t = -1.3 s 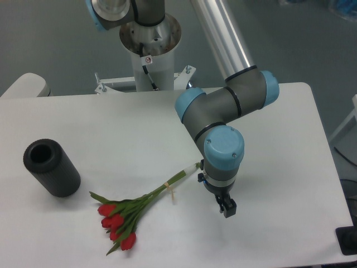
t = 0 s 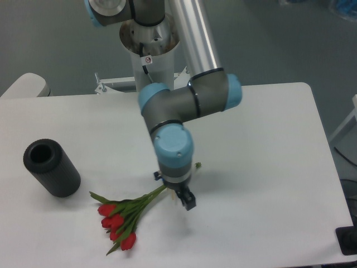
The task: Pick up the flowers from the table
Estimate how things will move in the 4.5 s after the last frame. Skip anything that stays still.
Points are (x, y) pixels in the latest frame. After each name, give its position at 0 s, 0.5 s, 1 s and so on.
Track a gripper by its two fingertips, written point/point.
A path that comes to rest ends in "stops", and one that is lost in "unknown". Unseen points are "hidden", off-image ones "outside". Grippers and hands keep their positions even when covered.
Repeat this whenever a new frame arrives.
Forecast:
bouquet of red tulips: (135, 209) (135, 209) (135, 209) (138, 211) (147, 210) (162, 208) (182, 208) (198, 210) (203, 210) (204, 210)
gripper: (185, 200)/(170, 175) (164, 205)/(148, 182) (156, 210)/(142, 193) (153, 207)/(146, 199) (161, 202)/(158, 199) (173, 199)/(170, 196) (195, 199)/(193, 196) (212, 202)/(209, 199) (217, 205)/(215, 202) (217, 205)/(215, 201)

